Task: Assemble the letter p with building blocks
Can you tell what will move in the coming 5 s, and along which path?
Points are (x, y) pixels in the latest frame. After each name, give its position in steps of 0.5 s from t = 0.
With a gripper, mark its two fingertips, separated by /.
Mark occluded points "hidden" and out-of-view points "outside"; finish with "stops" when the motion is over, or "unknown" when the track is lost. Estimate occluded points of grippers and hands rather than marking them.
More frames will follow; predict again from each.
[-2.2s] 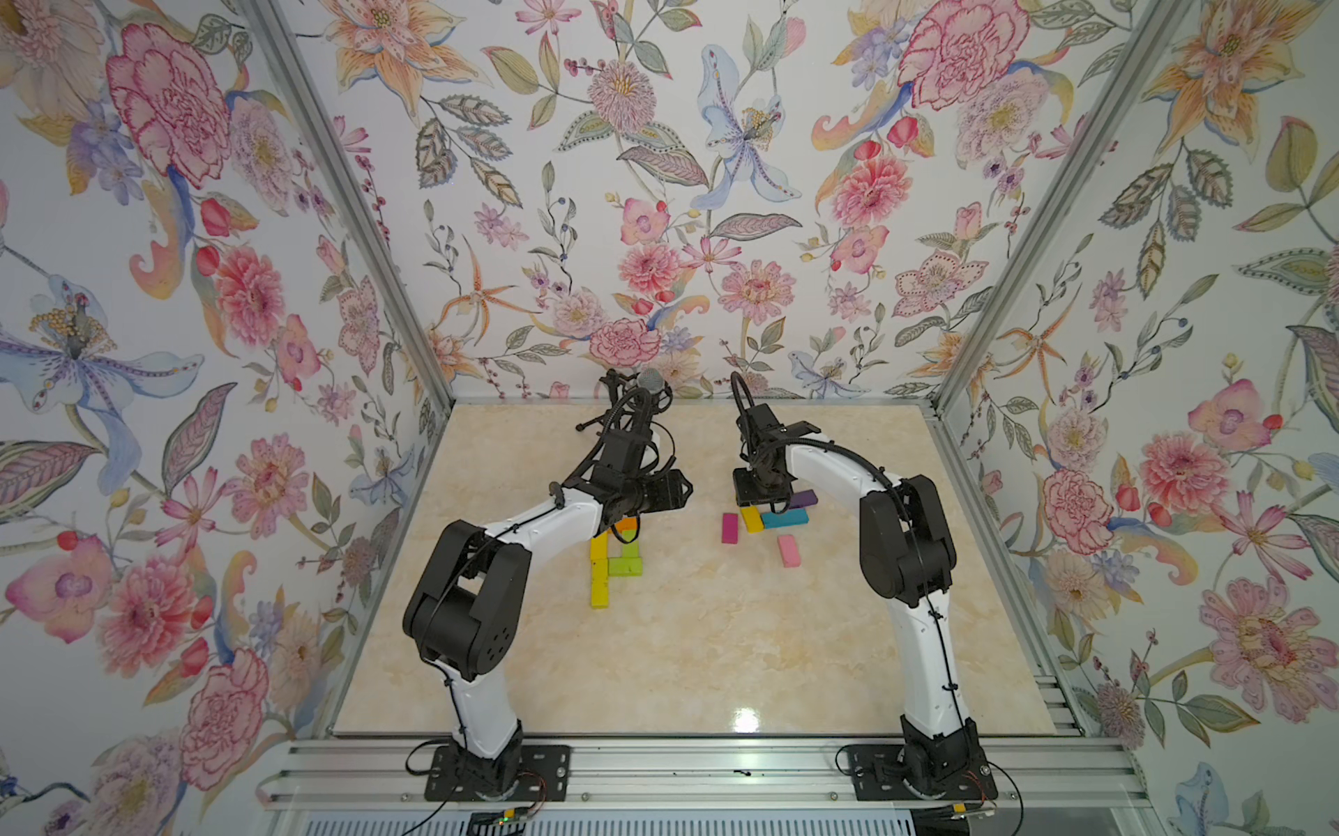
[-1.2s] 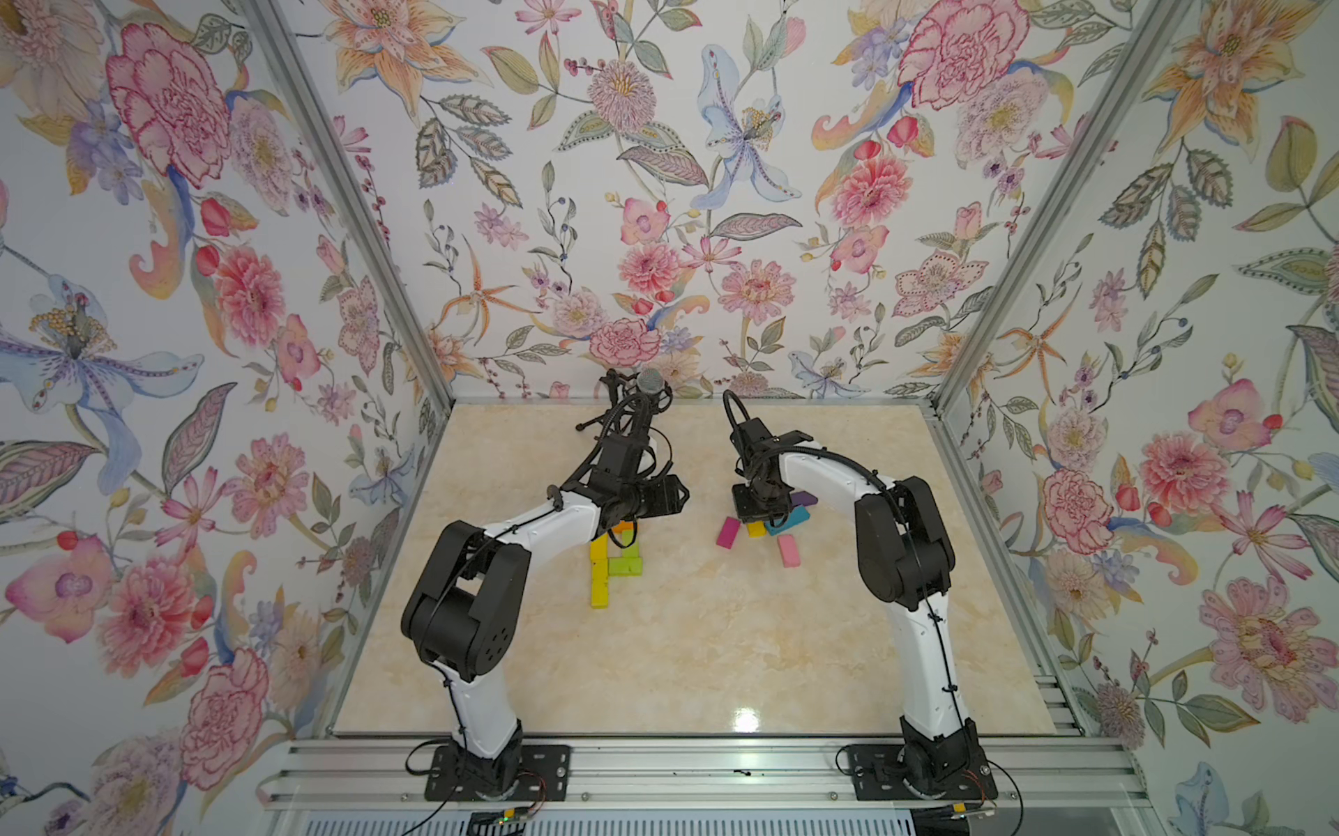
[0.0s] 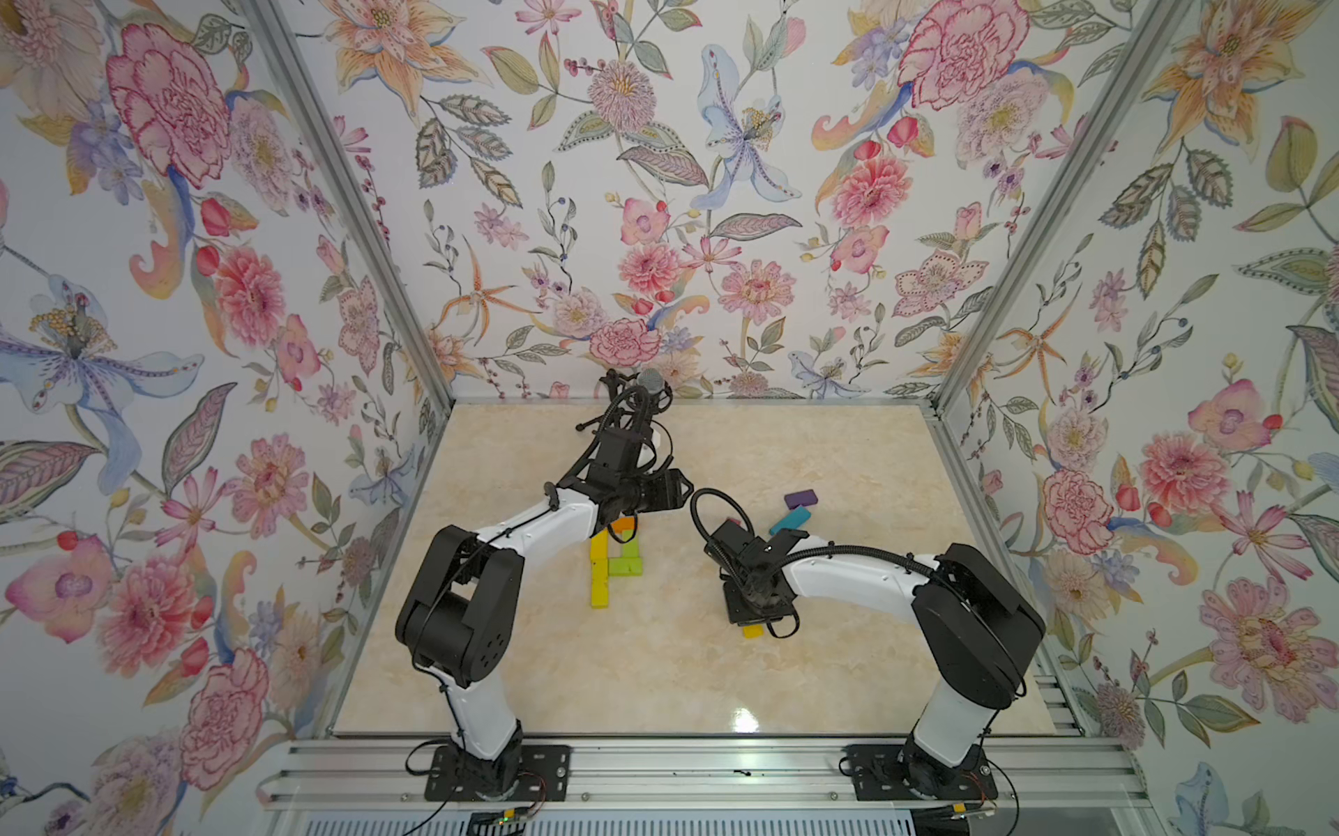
teal block: (789, 522) hidden (789, 522) (789, 522) (786, 523) (781, 525) (776, 527) (767, 521) stops
robot's left gripper: (664, 492)/(692, 488) (666, 487)/(693, 483) (713, 475)/(735, 474) (765, 520)/(765, 520) (766, 534)/(766, 534) (758, 540)/(758, 540) (749, 534)/(749, 534) (739, 511)/(739, 511) (706, 481)/(706, 481) (688, 497)/(688, 497) (698, 523)/(698, 523)
robot's right gripper: (742, 615)/(757, 613) (736, 552)/(789, 551) (812, 509)/(857, 517) (812, 502)/(824, 505) (806, 510)/(811, 511) (796, 512)/(800, 514) (794, 516)/(799, 517) (787, 518)/(792, 519) (795, 499)/(806, 502) (733, 520)/(743, 521) (735, 523)/(735, 523)

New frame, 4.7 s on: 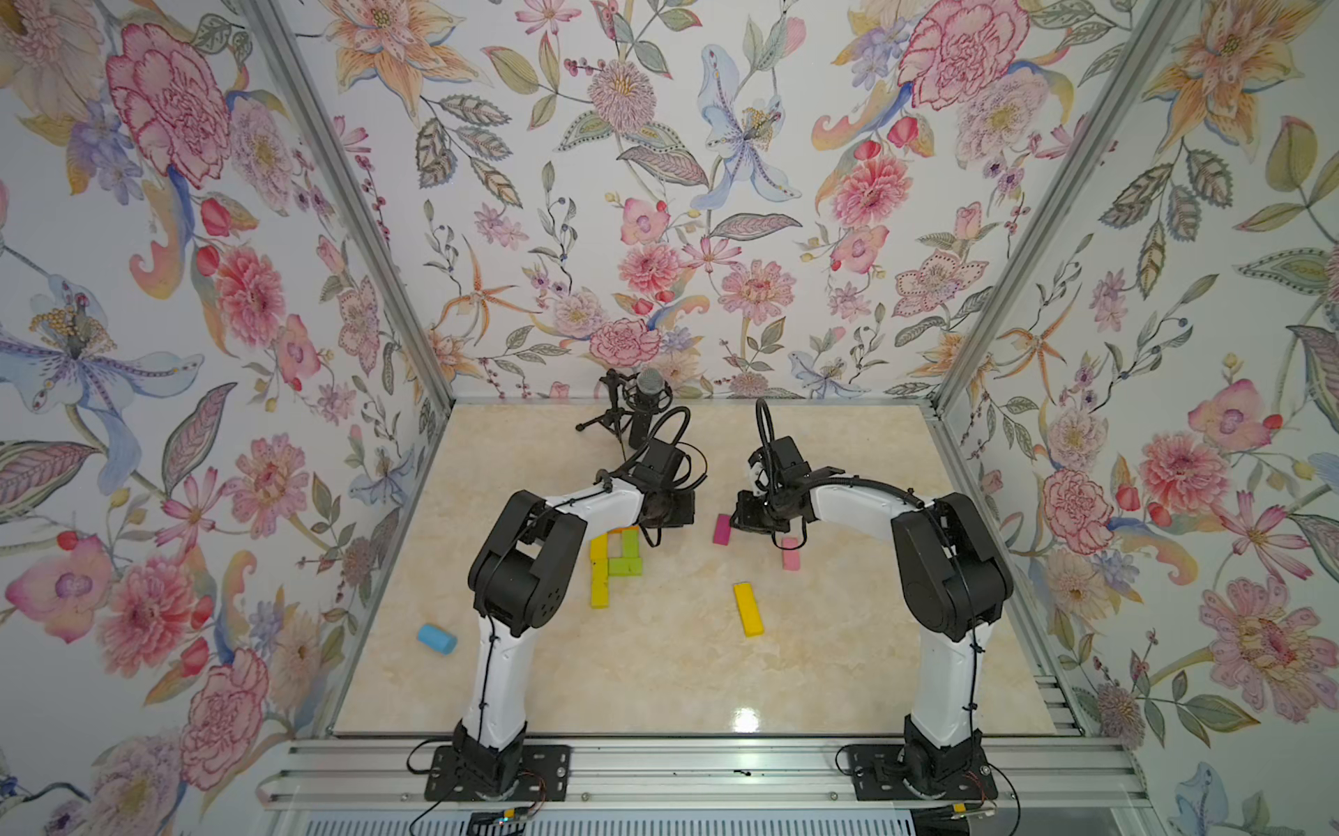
magenta block: (722, 529) (722, 529) (727, 531) (733, 537) (739, 548) (752, 554) (762, 549) (759, 545) (753, 541) stops
robot's left gripper: (686, 515)/(687, 515) (704, 527)/(704, 527) (717, 535)/(717, 535) (725, 542)/(725, 542) (728, 556)/(728, 556) (740, 561)/(740, 561) (752, 556)/(752, 556) (751, 556)/(751, 556) (742, 546)/(743, 546) stops
robot's right gripper: (732, 523)/(739, 524) (734, 524)/(735, 524) (734, 537)/(735, 537) (742, 546)/(743, 546) (746, 553)/(747, 553) (758, 560)/(759, 560) (769, 555)/(770, 555) (766, 545)/(767, 545) stops

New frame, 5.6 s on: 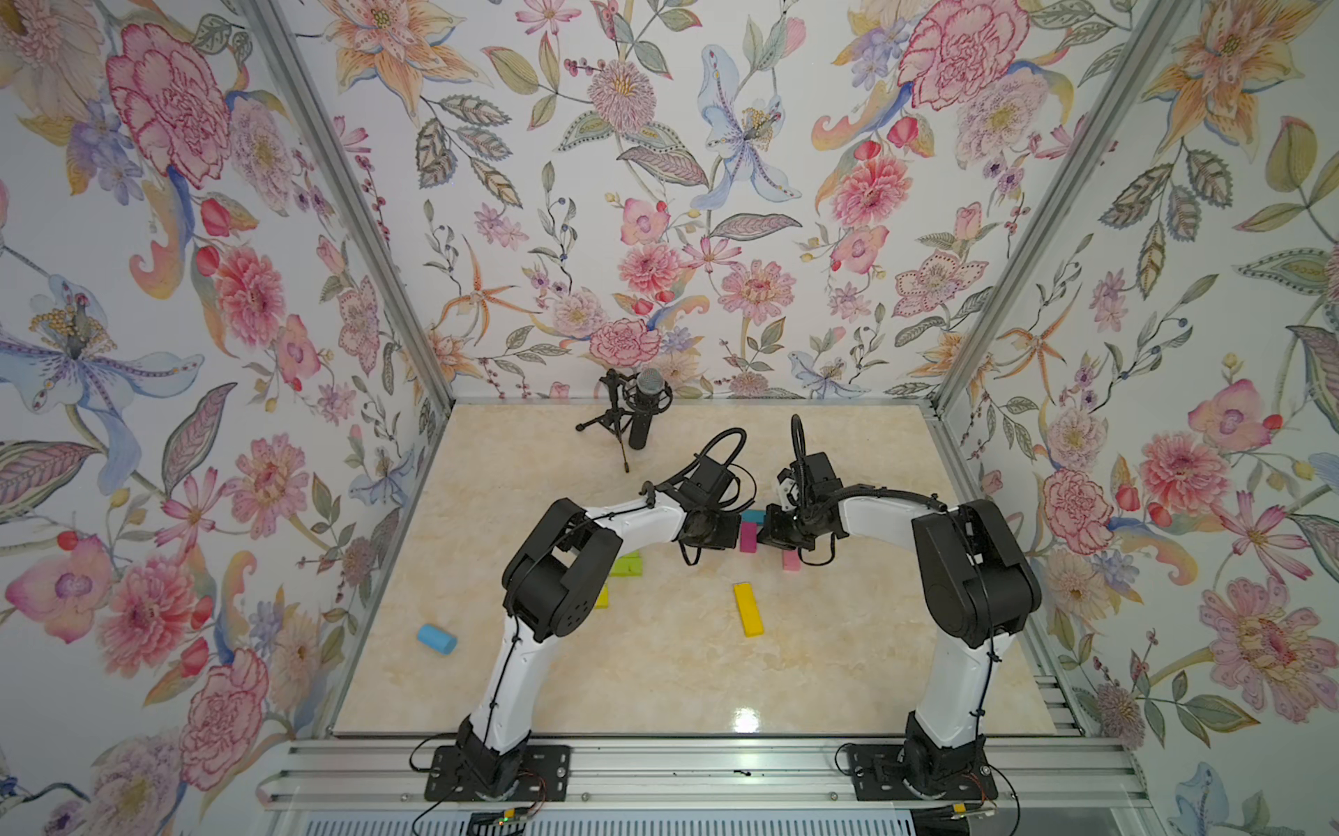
robot's left gripper: (729, 538)/(730, 538) (716, 532)/(716, 532) (765, 521)/(765, 521) (766, 560)/(766, 560) (779, 554)/(780, 554) (776, 560)/(776, 560) (778, 556)/(779, 556) (774, 546)/(774, 546) (765, 534)/(765, 535) (741, 492)/(741, 492) (712, 510)/(713, 510)
robot's right gripper: (758, 539)/(759, 540) (768, 544)/(769, 544) (828, 536)/(829, 536) (822, 564)/(823, 564) (809, 565)/(810, 565) (802, 558)/(803, 559) (798, 553)/(798, 553) (795, 548)/(795, 548) (796, 547)/(796, 547) (801, 579)/(802, 579) (782, 569)/(783, 569)

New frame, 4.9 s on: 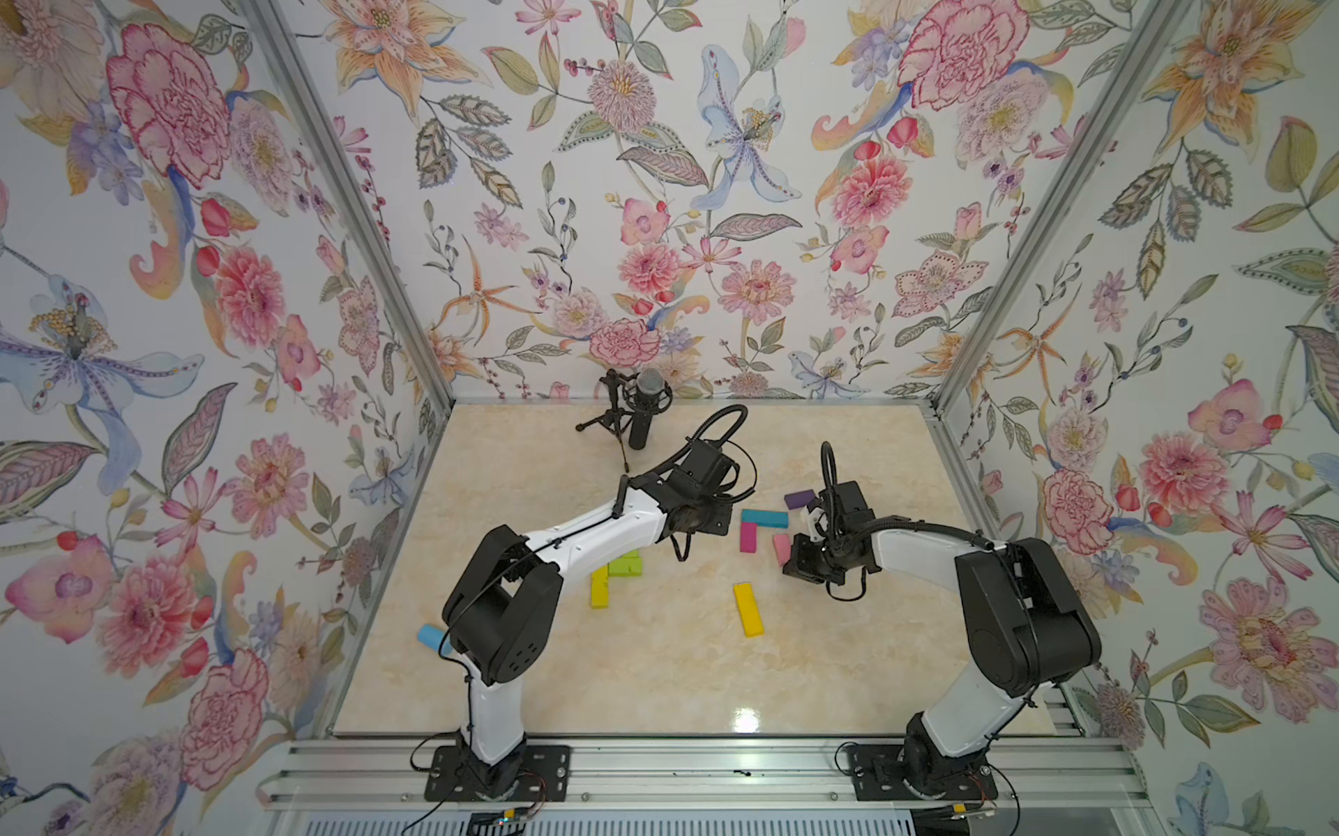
robot's left gripper: (715, 512)/(715, 512) (711, 504)/(712, 504) (711, 504)/(711, 504) (710, 507)/(710, 507) (708, 508)/(708, 508) (709, 507)/(710, 507) (714, 490)/(721, 491) (701, 498)/(706, 499) (699, 494)/(703, 494) (692, 493)/(695, 493) (684, 495)/(685, 495)
robot's right gripper: (785, 571)/(786, 571) (781, 567)/(782, 567) (779, 564)/(780, 564) (779, 564)/(779, 564) (778, 561)/(778, 561) (803, 489)/(838, 501) (806, 471)/(850, 488) (827, 447)/(860, 480) (821, 432)/(839, 468) (796, 456)/(816, 494) (789, 496)/(804, 523)

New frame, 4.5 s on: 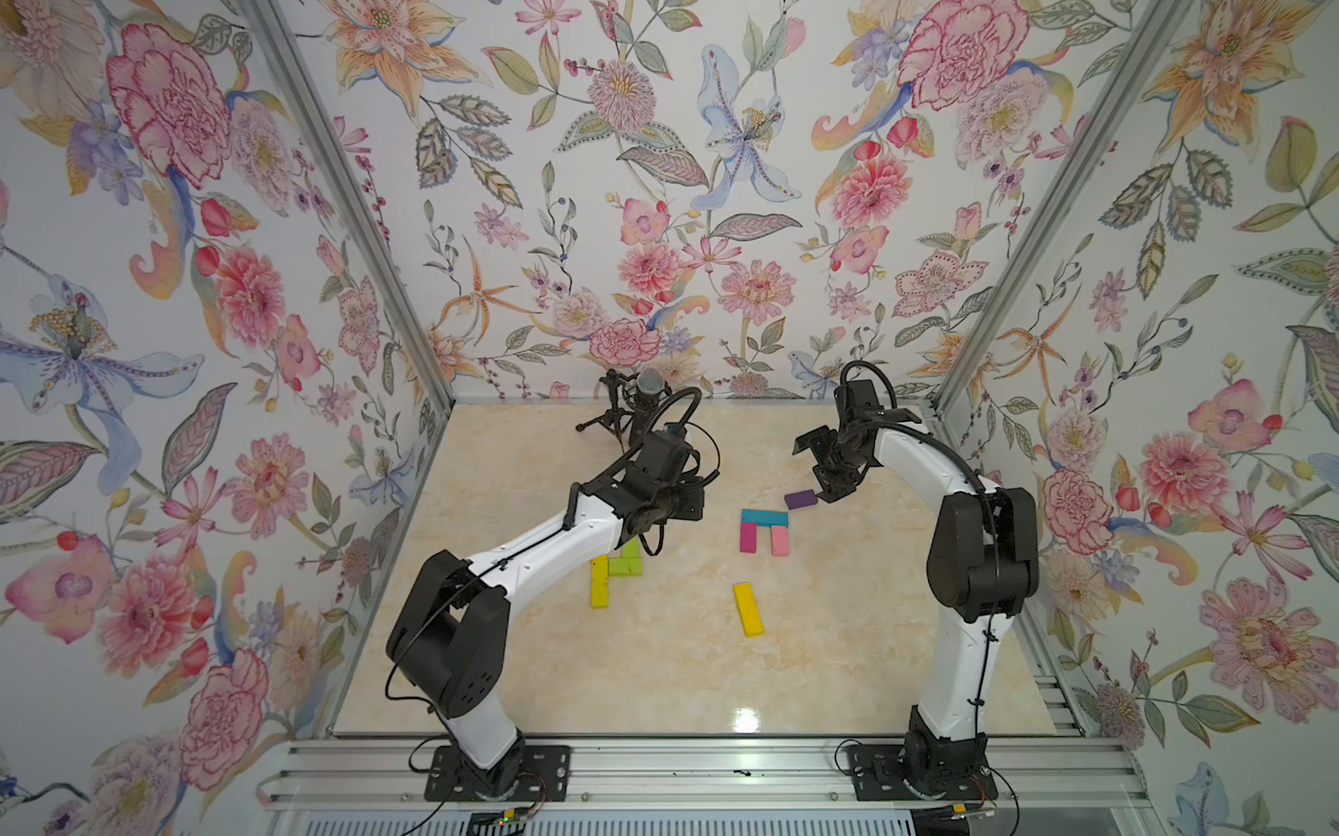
purple block: (801, 500) (801, 500) (804, 503) (817, 518) (831, 531) (846, 543) hidden hidden (791, 585) stops
robot's left gripper: (692, 493)/(695, 493) (684, 495)/(685, 495) (672, 496)/(672, 497) (668, 492)/(668, 492) (667, 492)/(667, 492) (669, 495)/(670, 495) (670, 497)/(670, 498) (663, 504)/(663, 504) (652, 495)/(652, 495) (645, 497)/(646, 497) (646, 507)/(650, 507)
robot's right gripper: (796, 456)/(816, 494) (789, 496)/(804, 523) (795, 491)/(806, 515) (801, 504)/(806, 515) (842, 542)/(848, 553) (849, 542)/(859, 553) (816, 517)/(831, 517) (799, 552)/(809, 542) (785, 588)/(794, 576) (779, 591)/(794, 573) (776, 579)/(829, 578)

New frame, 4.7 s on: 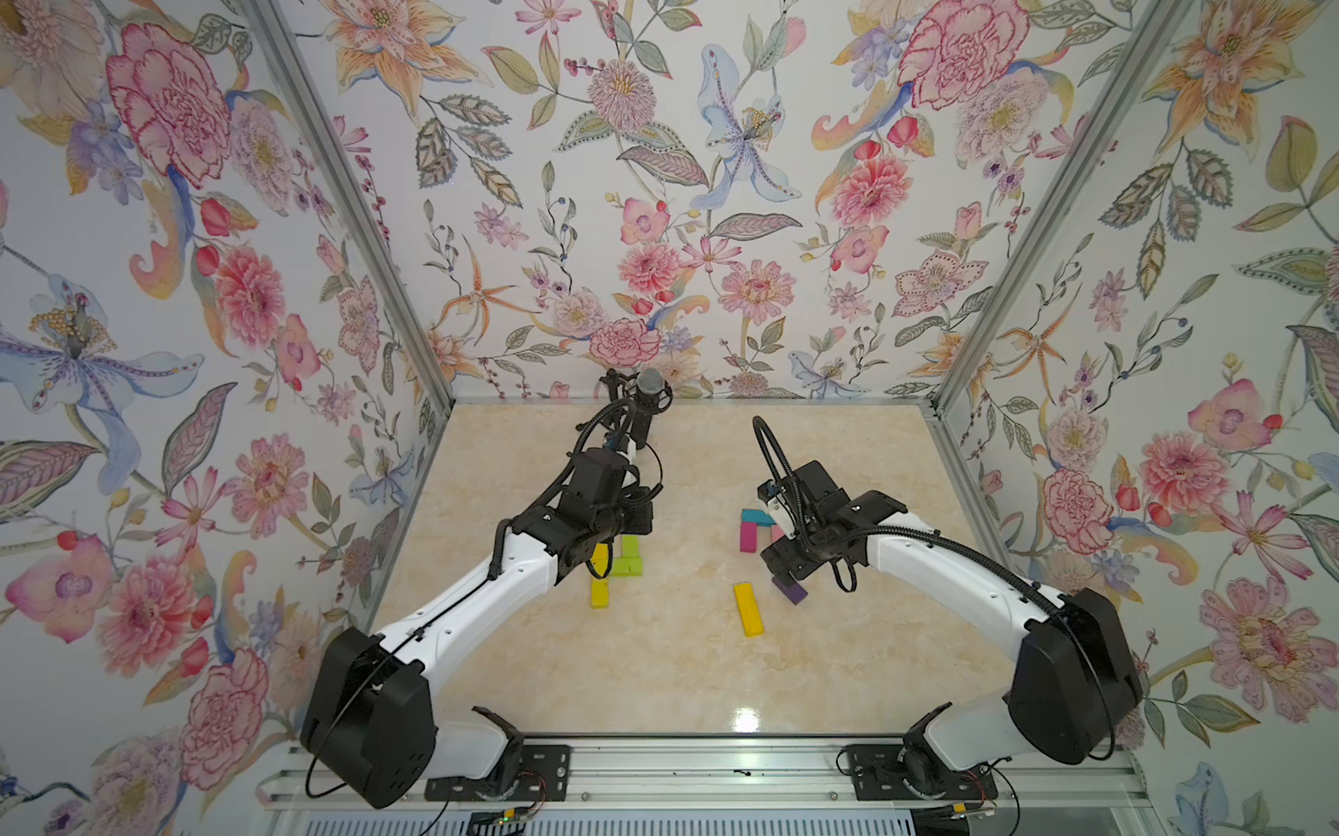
robot's left gripper: (643, 500)/(647, 500) (650, 508)/(655, 508) (652, 506)/(657, 507) (649, 506)/(654, 506) (649, 508)/(655, 508) (652, 509)/(656, 509) (695, 527)/(695, 527) (764, 555)/(764, 555) (768, 581)/(768, 581) stops
robot's right gripper: (773, 567)/(812, 538) (786, 605)/(839, 622) (791, 607)/(842, 624) (804, 603)/(857, 616) (817, 590)/(863, 603) (831, 590)/(832, 590) (820, 592)/(820, 592) (830, 588)/(830, 588) (820, 584)/(821, 585) (811, 583)/(811, 583) (802, 582)/(803, 582)

